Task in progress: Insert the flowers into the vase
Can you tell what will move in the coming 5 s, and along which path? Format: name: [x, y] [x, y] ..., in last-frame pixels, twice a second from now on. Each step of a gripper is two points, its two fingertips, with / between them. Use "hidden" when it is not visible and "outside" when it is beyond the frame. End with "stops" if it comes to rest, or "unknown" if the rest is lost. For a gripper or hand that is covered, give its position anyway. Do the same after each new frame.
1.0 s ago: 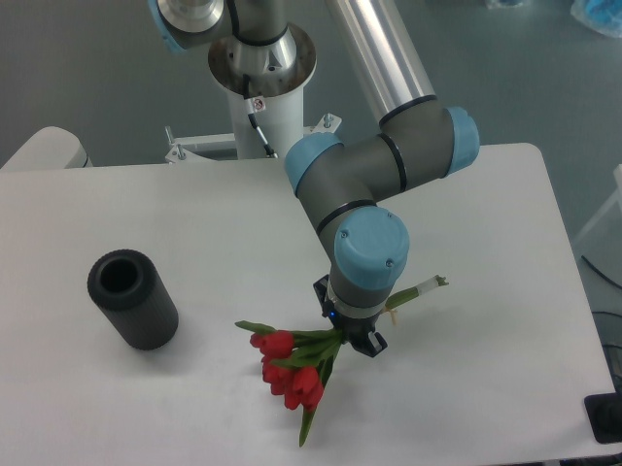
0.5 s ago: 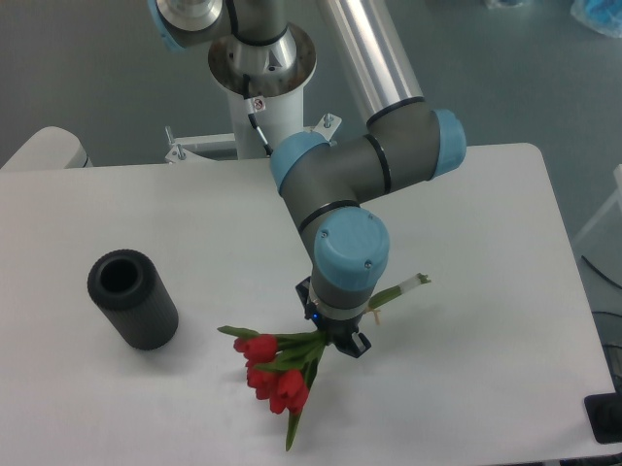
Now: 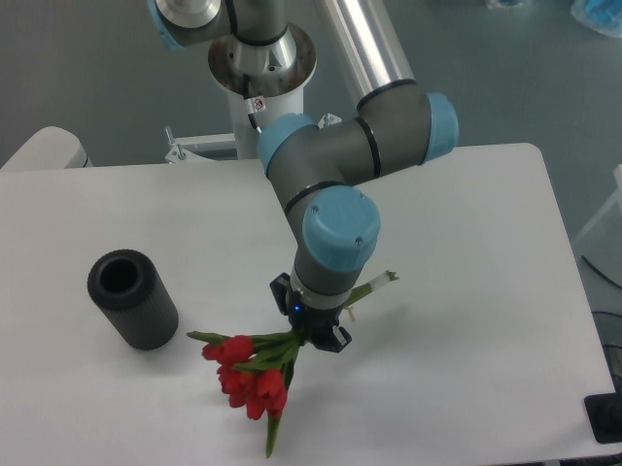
red tulip bouquet: [274, 356] [214, 357] [143, 344] [83, 309] [56, 260] [48, 222] [43, 222] [43, 229] [49, 232] [56, 236] [62, 243]
gripper: [303, 337]/[299, 333] [261, 335]/[256, 331] [186, 327]/[181, 323] [133, 312]/[129, 307] [78, 267]/[74, 260] [61, 239]/[58, 233] [58, 245]/[54, 238] [58, 253]/[55, 244] [65, 255]/[62, 247] [75, 258]/[72, 250] [88, 265]/[85, 257]

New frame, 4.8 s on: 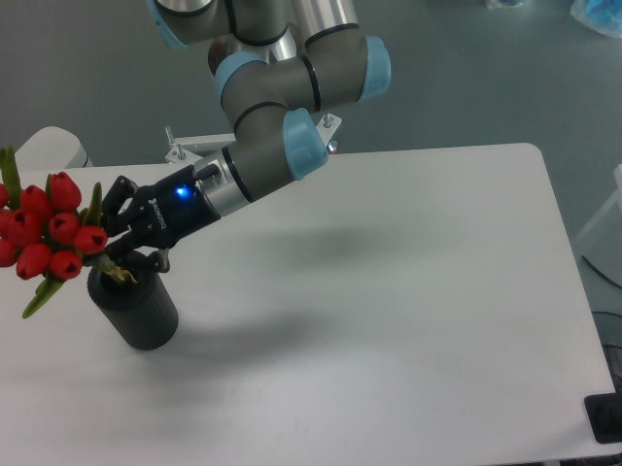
red tulip bouquet: [60, 240] [65, 248] [70, 263] [78, 271] stops
gripper: [82, 260]/[79, 252] [91, 266]/[88, 258] [100, 275]/[95, 263] [108, 289]/[93, 250] [118, 293]/[98, 238] [149, 292]/[123, 238] [225, 296]/[188, 246] [335, 317]/[288, 275] [388, 331]/[341, 296] [386, 347]/[344, 308] [373, 350]/[336, 310]

